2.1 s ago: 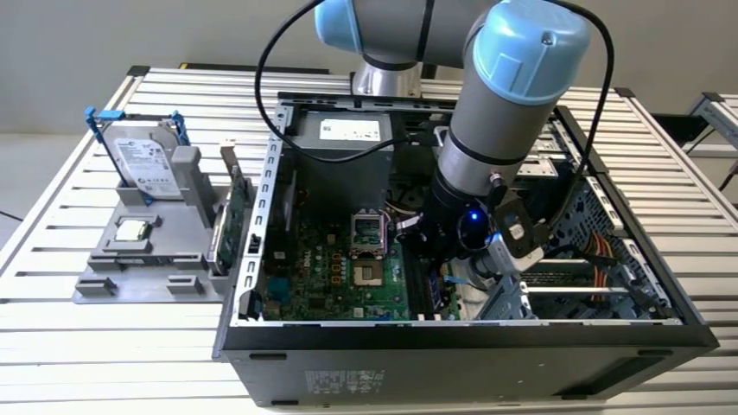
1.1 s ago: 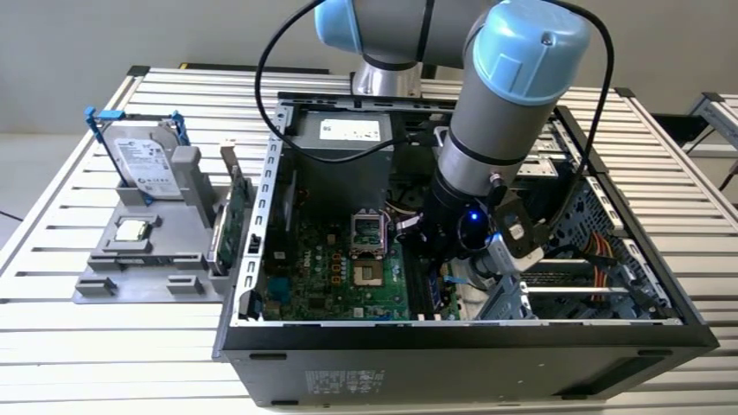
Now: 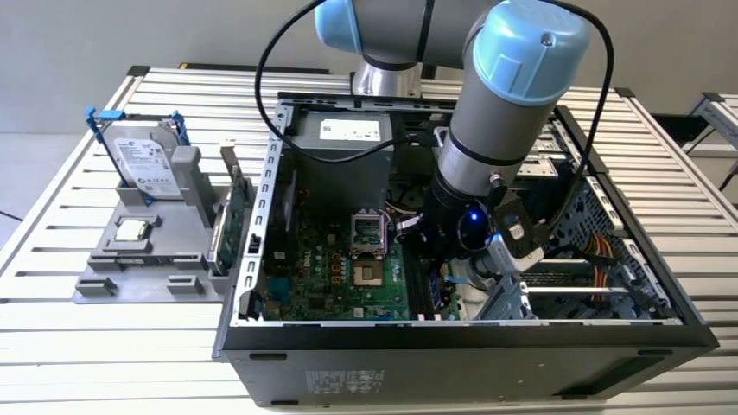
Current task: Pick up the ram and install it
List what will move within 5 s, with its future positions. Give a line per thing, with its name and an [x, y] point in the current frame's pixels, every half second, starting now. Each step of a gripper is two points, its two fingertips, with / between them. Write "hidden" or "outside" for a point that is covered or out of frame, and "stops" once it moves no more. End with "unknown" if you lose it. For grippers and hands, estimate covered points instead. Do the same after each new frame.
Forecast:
gripper: [431, 269]/[431, 269] [463, 264]/[402, 264] [463, 264]/[402, 264] [464, 262]/[402, 262] [468, 255]/[405, 254] [471, 249]/[406, 248] [474, 242]/[408, 241] [475, 240]/[408, 240] [439, 246]/[439, 246] stops

